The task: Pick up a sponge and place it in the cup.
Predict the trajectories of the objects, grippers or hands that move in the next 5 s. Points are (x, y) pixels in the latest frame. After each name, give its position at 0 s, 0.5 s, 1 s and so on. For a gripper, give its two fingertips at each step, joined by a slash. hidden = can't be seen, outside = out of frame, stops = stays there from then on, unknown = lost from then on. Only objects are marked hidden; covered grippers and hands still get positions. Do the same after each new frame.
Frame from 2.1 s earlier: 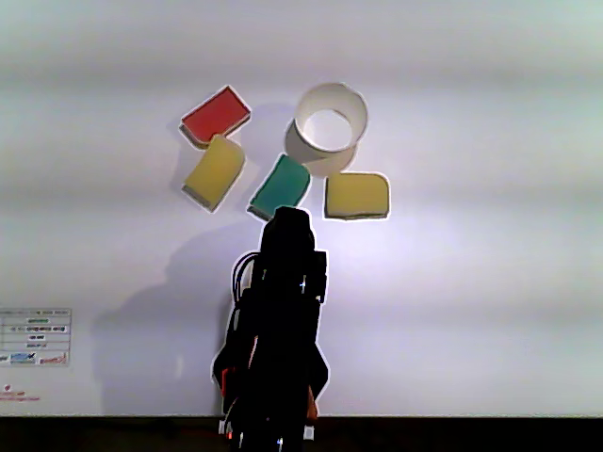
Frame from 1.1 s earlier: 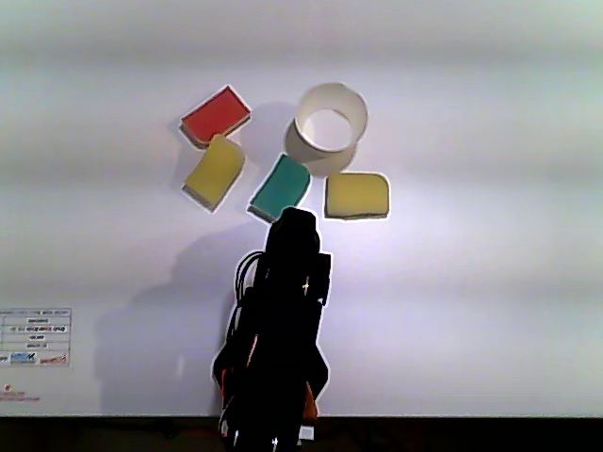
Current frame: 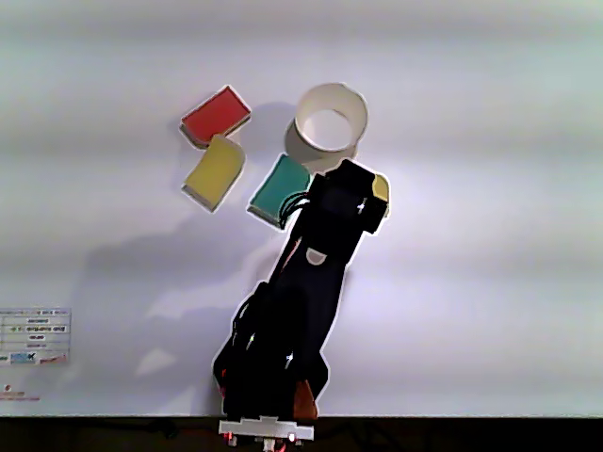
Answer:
yellow sponge: (357, 196) (357, 196) (357, 196) (357, 196) (354, 193) (349, 188) (344, 198) (352, 164) (348, 144) (341, 129) (337, 116)
black robot gripper: (332, 197)/(347, 202) (343, 183)/(370, 193) (342, 182)/(382, 194) (339, 187)/(381, 200) (341, 187)/(375, 202) (344, 189)/(364, 201) (339, 199)/(359, 211) (347, 165)/(367, 177) (343, 146)/(364, 155) (336, 133)/(356, 140) (331, 122)/(352, 124)

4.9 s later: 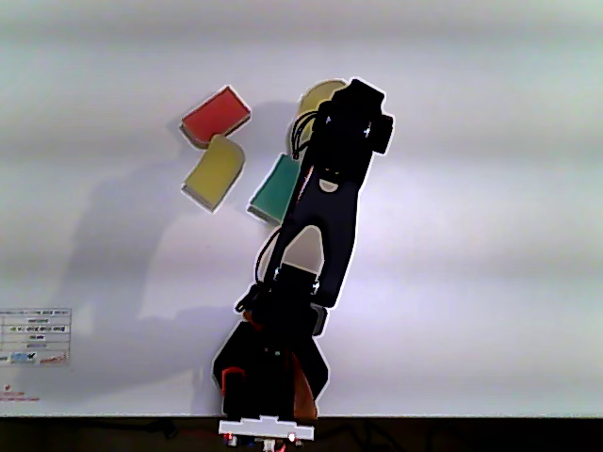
yellow sponge: (334, 118) (343, 112) stops
white paper cup: (330, 125) (342, 124) stops
black robot gripper: (330, 122)/(351, 128) (333, 120)/(358, 111) (326, 125)/(360, 117) (301, 165)/(321, 165) (294, 196)/(308, 196) (286, 226)/(295, 227) stops

